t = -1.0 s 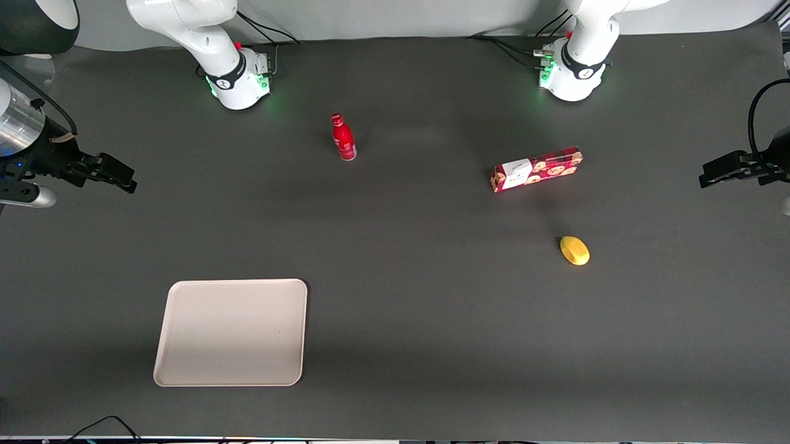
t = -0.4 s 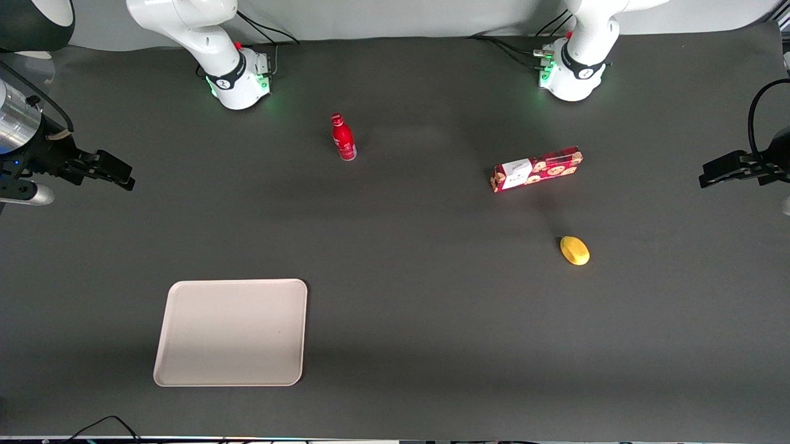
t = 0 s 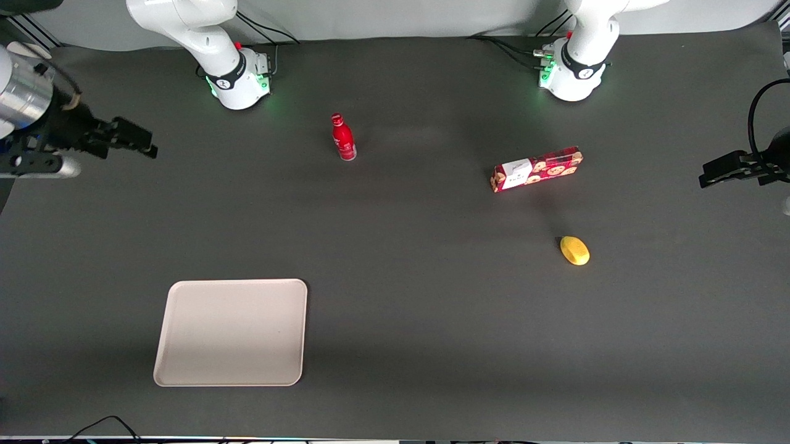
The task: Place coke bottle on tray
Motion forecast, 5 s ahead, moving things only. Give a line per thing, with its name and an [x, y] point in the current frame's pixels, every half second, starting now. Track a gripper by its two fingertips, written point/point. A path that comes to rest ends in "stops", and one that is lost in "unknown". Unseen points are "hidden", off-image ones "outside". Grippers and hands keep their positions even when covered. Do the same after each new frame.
red coke bottle: [343, 138] [343, 138] [343, 138] [343, 138] [343, 138] [343, 138] [343, 138] [340, 136] [333, 131] [290, 150] [215, 190]
gripper: [107, 157]/[152, 157] [225, 77]/[272, 75] [317, 84]/[356, 84] [321, 103]/[356, 104] [322, 112]/[353, 112] [328, 115]/[352, 115] [328, 118]/[351, 118] [332, 121]/[344, 121] [329, 117]/[340, 118] [281, 108]/[295, 108] [165, 143]/[181, 141]

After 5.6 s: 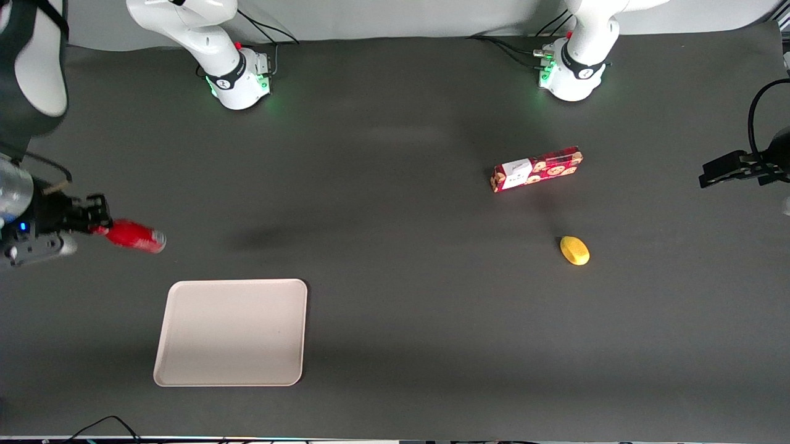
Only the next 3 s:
red coke bottle: [131, 234] [141, 305] [160, 315] stops
gripper: [94, 229]/[111, 225] [106, 309]/[121, 304] [131, 315]/[145, 311] [136, 319]/[149, 315] [124, 324]/[156, 315] [86, 285]/[130, 277] [100, 196]/[145, 192]

